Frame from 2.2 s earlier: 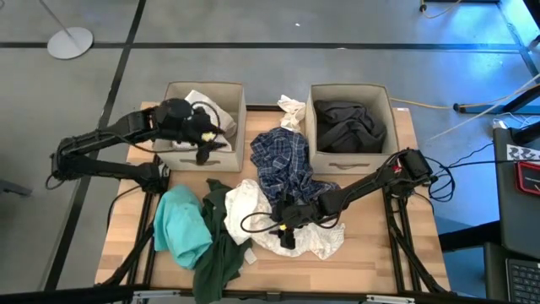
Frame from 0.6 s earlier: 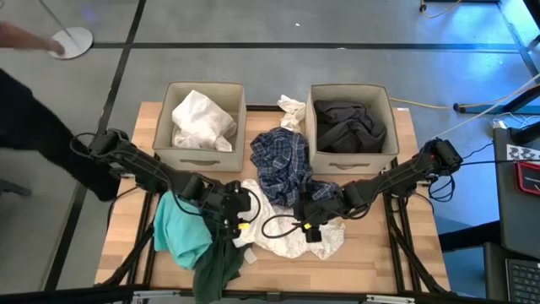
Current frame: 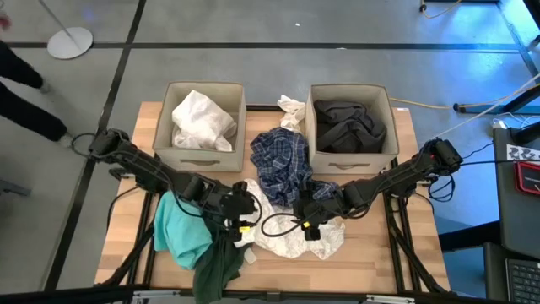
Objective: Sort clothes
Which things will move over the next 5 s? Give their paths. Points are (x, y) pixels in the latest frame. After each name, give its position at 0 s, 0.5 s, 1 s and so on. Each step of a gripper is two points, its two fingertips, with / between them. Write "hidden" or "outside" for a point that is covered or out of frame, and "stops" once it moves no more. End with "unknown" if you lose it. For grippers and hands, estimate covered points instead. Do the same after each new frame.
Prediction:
white textured garment: (280, 225) (280, 225) (280, 223) (280, 221) (279, 218) (275, 201) (257, 181) (235, 161) (213, 140) (217, 149) (217, 150)
robot's left gripper: (257, 211)/(256, 224) (253, 206)/(253, 218) (256, 210)/(256, 218) (257, 210)/(257, 211) (261, 200)/(261, 200) (248, 166)/(248, 167) (223, 112)/(223, 113) (170, 52)/(171, 53) (177, 52)/(178, 52) (200, 81)/(201, 82) (207, 93)/(211, 97)
robot's right gripper: (292, 221)/(291, 204) (292, 220)/(291, 204) (292, 220)/(291, 204) (296, 219)/(295, 203) (301, 221)/(301, 205) (302, 221)/(303, 204) (301, 220)/(303, 204) (301, 220)/(302, 204) (299, 221)/(300, 205) stops

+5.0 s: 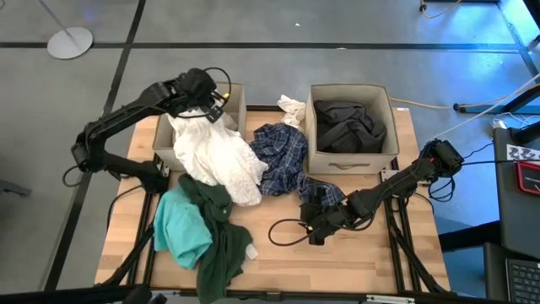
white textured garment: (217, 150) (217, 150) (217, 150) (217, 150) (217, 150) (219, 150) (219, 148) (217, 117) (199, 108) (201, 118) (202, 122)
robot's left gripper: (207, 93)/(211, 97) (199, 80)/(210, 89) (220, 118)/(225, 131) (224, 139)/(229, 153) (221, 144)/(226, 157) (224, 150)/(227, 159) (227, 144)/(227, 145) (195, 89)/(196, 90) (179, 84)/(180, 85) (195, 116)/(196, 117) (193, 114)/(201, 121)

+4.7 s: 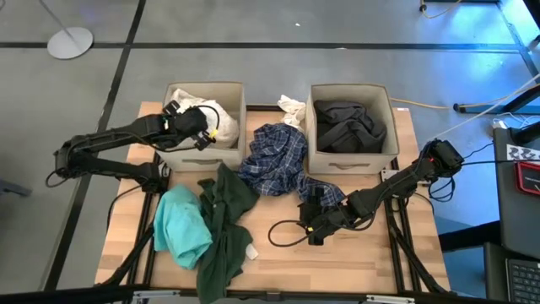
blue plaid shirt: (285, 165) (285, 165) (285, 165) (285, 165) (285, 165) (285, 165) (286, 163) (286, 160) (286, 160) (284, 165) (283, 151)
robot's left gripper: (196, 117)/(198, 119) (193, 107)/(203, 115) (210, 137)/(215, 147) (216, 179)/(219, 192) (218, 215)/(222, 227) (222, 218)/(226, 228) (221, 212)/(226, 222) stops
robot's right gripper: (297, 225)/(298, 208) (297, 224)/(298, 208) (297, 224)/(298, 207) (297, 224)/(298, 207) (289, 217)/(289, 201) (273, 202)/(273, 186) (269, 187)/(270, 173) (271, 176)/(272, 162) (271, 172)/(271, 171) (273, 153)/(273, 153) (284, 106)/(284, 106)

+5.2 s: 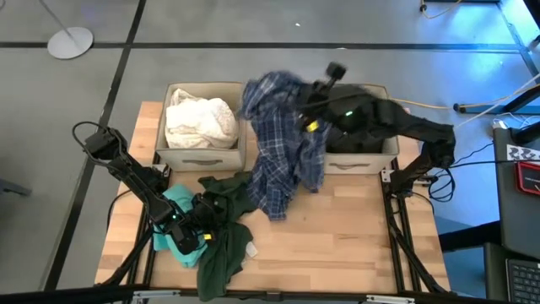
blue plaid shirt: (283, 139) (321, 101) (323, 125) (322, 137) stops
robot's right gripper: (299, 80)/(300, 79) (363, 35)/(364, 34) (364, 72)/(365, 71) (353, 108)/(353, 108) (346, 130)/(347, 129) (349, 132)/(353, 129) (348, 109)/(360, 101) (299, 126)/(303, 110) (295, 175)/(291, 158) (313, 172)/(306, 158) (304, 163)/(298, 150)

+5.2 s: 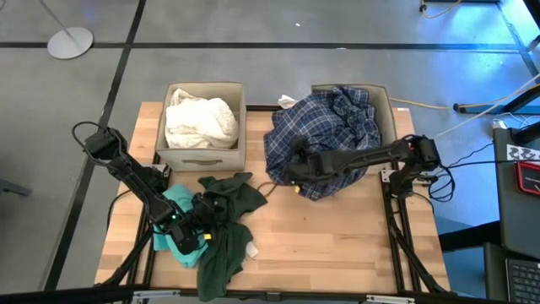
blue plaid shirt: (321, 140) (323, 138) (325, 136) (329, 137) (332, 139) (331, 143) (332, 142) stops
robot's right gripper: (301, 158)/(296, 145) (299, 151)/(298, 146) (300, 123)/(300, 122) (366, 84)/(366, 84) (362, 112)/(362, 112) (347, 136)/(347, 136) (352, 133)/(359, 126) (345, 116)/(355, 105) (310, 143)/(311, 129) (314, 136)/(315, 125) (319, 130)/(321, 124)

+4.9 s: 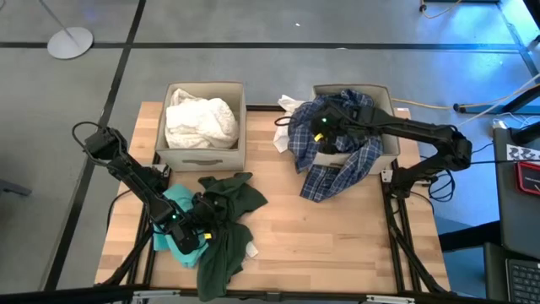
blue plaid shirt: (335, 140) (336, 139) (343, 133) (346, 142) stops
robot's right gripper: (319, 131)/(321, 122) (325, 123)/(325, 122) (358, 98)/(358, 98) (365, 126)/(365, 125) (357, 145)/(357, 145) (356, 146)/(361, 142) (360, 126)/(369, 120) (351, 142)/(357, 134) (326, 187)/(325, 175) (327, 199)/(326, 187) (332, 192)/(330, 181)

